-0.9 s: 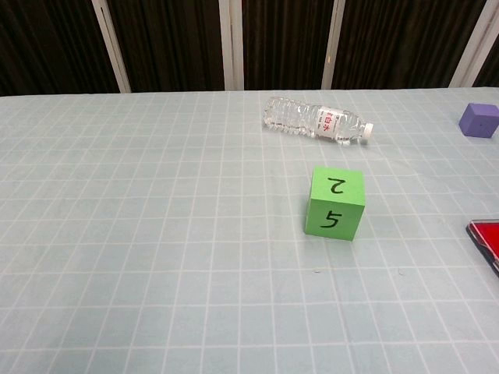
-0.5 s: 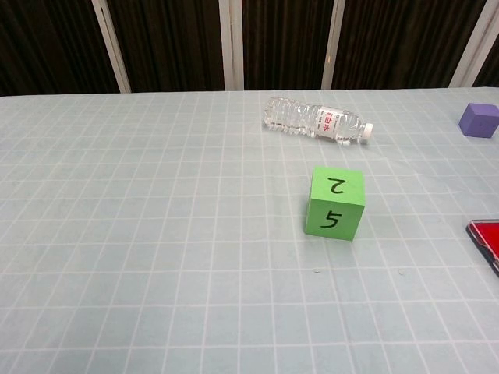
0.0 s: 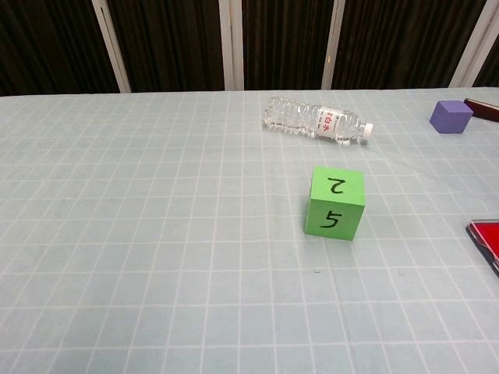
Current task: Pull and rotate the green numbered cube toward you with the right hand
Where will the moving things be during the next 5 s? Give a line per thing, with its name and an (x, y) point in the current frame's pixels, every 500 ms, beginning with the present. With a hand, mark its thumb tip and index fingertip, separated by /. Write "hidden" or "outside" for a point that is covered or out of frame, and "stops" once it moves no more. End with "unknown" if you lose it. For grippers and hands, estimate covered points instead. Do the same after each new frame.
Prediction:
green numbered cube: (334, 203) (334, 203) (334, 203) (334, 203) (334, 203) (334, 203) (334, 203) (334, 206) (338, 210) (332, 221) (326, 232)
right robot hand: outside (497, 165)/(450, 160) (418, 167)/(374, 162) (374, 168)/(336, 165) (379, 160)/(340, 162) (389, 158)/(349, 162) (391, 165)/(352, 169) (392, 171)/(355, 174) (408, 175)/(366, 182) (412, 195)/(365, 202) (409, 220)/(360, 230)

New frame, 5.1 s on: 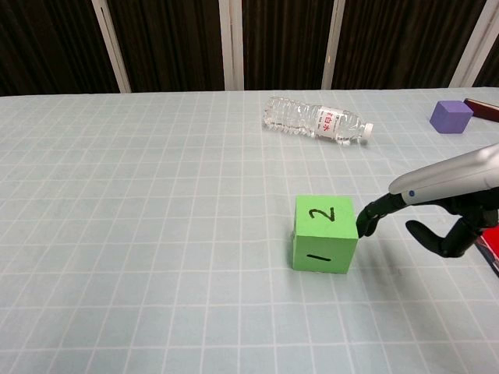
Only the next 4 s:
green numbered cube: (324, 234) (310, 242) (303, 245) (289, 238) (281, 236) (277, 226) (275, 221) stops
right robot hand: (409, 224)/(359, 235) (386, 248)/(333, 262) (356, 262)/(301, 280) (320, 257)/(269, 275) (281, 252)/(225, 269) (262, 236)/(210, 251) (256, 227)/(204, 243) (313, 227)/(254, 246) (417, 213)/(347, 235)

